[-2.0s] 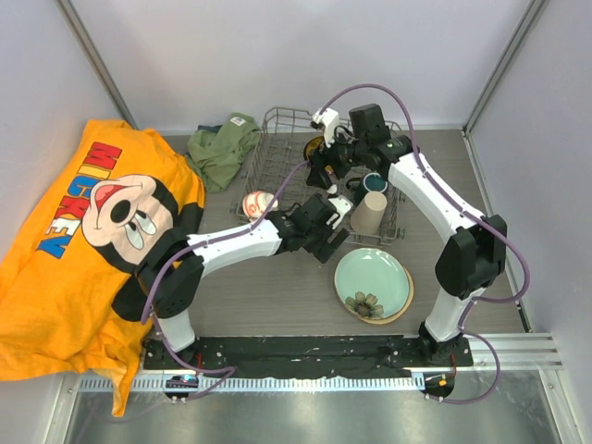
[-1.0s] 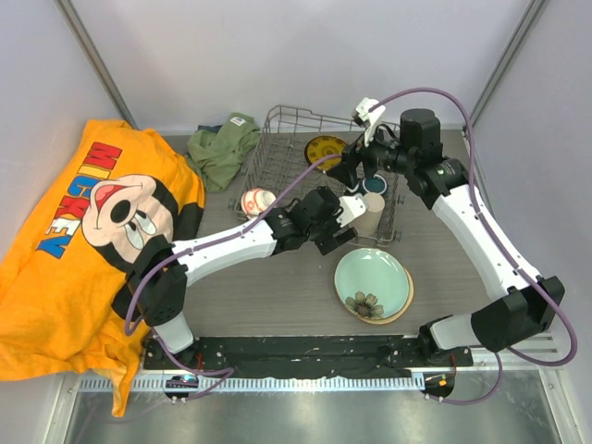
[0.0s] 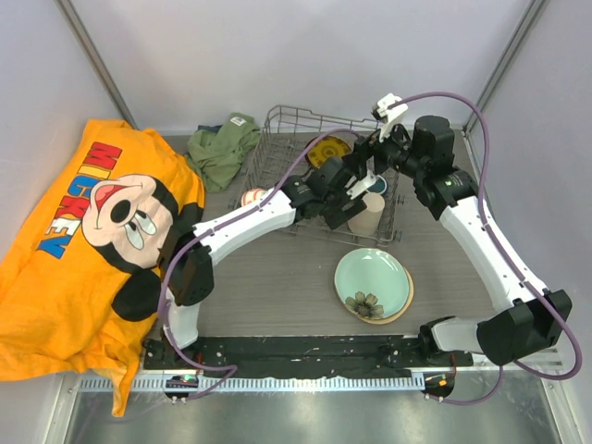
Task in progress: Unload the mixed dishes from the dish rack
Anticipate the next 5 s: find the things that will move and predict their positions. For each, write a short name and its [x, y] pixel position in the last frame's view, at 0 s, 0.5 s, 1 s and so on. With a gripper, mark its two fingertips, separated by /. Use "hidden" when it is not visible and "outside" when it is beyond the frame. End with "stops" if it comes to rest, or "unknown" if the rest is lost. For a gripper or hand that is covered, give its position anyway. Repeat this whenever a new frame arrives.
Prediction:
yellow patterned plate: [328, 154] [328, 154] [328, 154] [328, 154] [328, 154] [328, 154] [328, 154] [328, 154] [328, 149] [334, 136] [346, 153]
robot's left gripper: [320, 188]/[339, 215] [324, 177]/[343, 203] [288, 174]/[310, 195] [259, 164]/[285, 183] [241, 168]/[269, 186] [241, 172]/[267, 192] [238, 173]/[263, 194] [238, 173]/[263, 194] [239, 173]/[265, 193] [239, 172]/[265, 193] [248, 173]/[274, 192]
robot's right gripper: [343, 158]/[366, 140] [349, 156]/[375, 139] [353, 155]/[380, 138] [348, 139]/[371, 125] [337, 146]/[356, 131] [335, 159]/[350, 143] [338, 156]/[344, 149] [340, 154]/[342, 152] [342, 149]/[343, 147] [346, 134]/[348, 131] [360, 148]/[363, 146]

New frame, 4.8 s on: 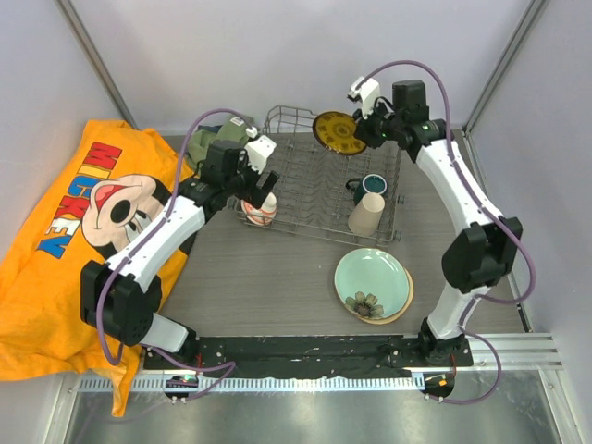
yellow patterned plate: [339, 133] [356, 186] [366, 218] [375, 250] [383, 278] [382, 284] [379, 281] [378, 281] [374, 287] stops
robot's left gripper: [241, 172]/[267, 192] [259, 172]/[283, 192] [260, 178]/[284, 197] [259, 181]/[283, 200] [260, 183]/[283, 202] [260, 185]/[283, 205] stops
robot's right gripper: [355, 135]/[358, 132] [373, 189]/[376, 187] [392, 244]/[394, 242] [396, 261]/[397, 259] [399, 277]/[401, 274] [396, 279]/[397, 277] [391, 278]/[393, 274] [391, 280]/[395, 272] [392, 282]/[397, 274] [396, 265]/[404, 254] [394, 215]/[412, 198]

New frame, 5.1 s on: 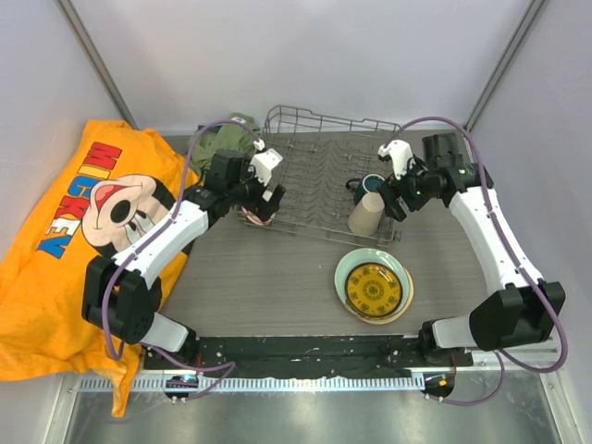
beige cup: [367, 214] [367, 214] [367, 214] [367, 215] [362, 194] [345, 178] [331, 167] [329, 167] [323, 170] [301, 167] [279, 165]
robot's left gripper: [255, 186]/[278, 207] [254, 188]/[277, 209] [253, 190]/[276, 211] [252, 190]/[275, 212] [255, 190]/[278, 211] [283, 175]/[303, 191] [300, 171]/[315, 181] [313, 175]/[316, 178] [313, 182]/[313, 182] [300, 170]/[300, 170] [273, 177]/[274, 178]
robot's right gripper: [387, 213]/[406, 194] [370, 212]/[391, 193] [364, 213]/[385, 195] [365, 214]/[380, 200] [362, 193]/[379, 179] [349, 170]/[366, 156] [338, 168]/[352, 155] [335, 170]/[348, 157] [337, 179]/[349, 164] [341, 185]/[360, 164] [352, 176]/[377, 155]

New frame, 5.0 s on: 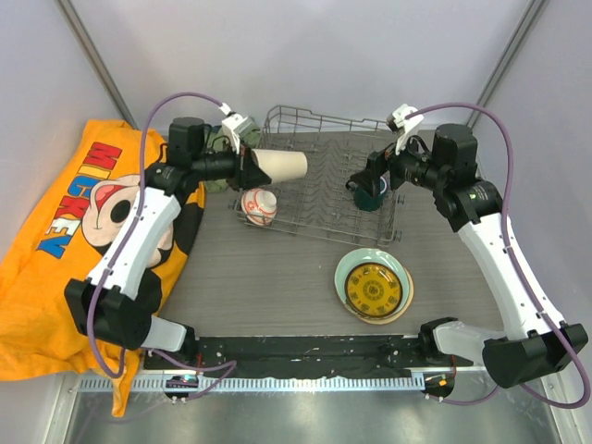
beige cup: [278, 166] [288, 217] hidden hidden hidden hidden hidden hidden [305, 277] stops
robot's left gripper: [271, 179]/[272, 180] [287, 243]/[288, 244] [293, 273]/[293, 275] [296, 276]/[296, 278] [298, 285]/[298, 286] [301, 287]/[300, 295] [301, 277]/[299, 301] [303, 263]/[301, 292] [284, 220]/[294, 259] [264, 205]/[279, 241] [244, 192]/[263, 225]
robot's right gripper: [352, 176]/[378, 154] [352, 176]/[378, 156] [352, 182]/[378, 161] [353, 183]/[378, 163] [352, 184]/[377, 165] [354, 184]/[381, 166] [360, 186]/[387, 167] [361, 180]/[385, 159] [360, 188]/[377, 163] [352, 185]/[364, 159] [348, 188]/[354, 166]

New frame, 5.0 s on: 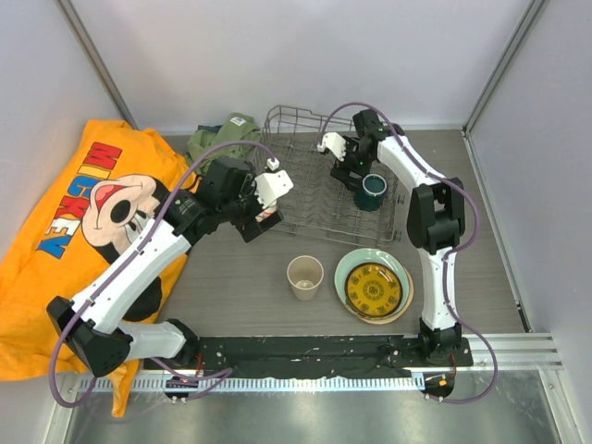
dark green mug: [370, 192] [370, 192] [370, 192] [372, 191] [374, 189] [374, 189] [373, 187] [359, 184] [353, 184] [342, 183] [329, 184]
robot's left gripper: [245, 192]/[264, 225] [243, 192]/[262, 224] [242, 196]/[261, 227] [243, 196]/[262, 227] [245, 196]/[264, 228] [245, 197]/[264, 229] [246, 198]/[264, 230] [250, 191]/[270, 222] [252, 185]/[272, 214] [267, 174]/[288, 196] [290, 169]/[304, 187]
robot's right gripper: [348, 188]/[354, 165] [350, 190]/[354, 174] [349, 190]/[351, 181] [349, 190]/[350, 185] [350, 187]/[351, 183] [351, 186]/[352, 182] [352, 183]/[353, 179] [346, 172]/[347, 168] [346, 171]/[348, 166] [339, 163]/[341, 158] [329, 162]/[331, 158]

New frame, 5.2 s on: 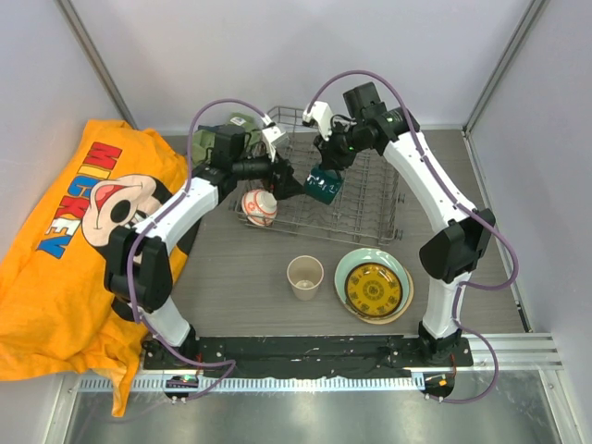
dark green mug: [323, 184] [317, 188] [313, 191] [308, 196] [294, 201] [268, 216] [263, 244] [261, 256] stops
robot's left gripper: [294, 172]/[306, 190] [302, 182]/[308, 199] [310, 202]/[310, 207] [308, 210]/[308, 212] [295, 206]/[295, 208] [267, 227]/[268, 230] [257, 258]/[258, 261] [260, 269]/[261, 271] [265, 267]/[266, 270] stops
robot's right gripper: [323, 167]/[325, 162] [316, 170]/[318, 166] [313, 173]/[314, 169] [312, 180]/[315, 172] [320, 190]/[328, 171] [328, 191]/[337, 172] [328, 191]/[338, 172] [328, 194]/[338, 175] [329, 197]/[338, 178] stops

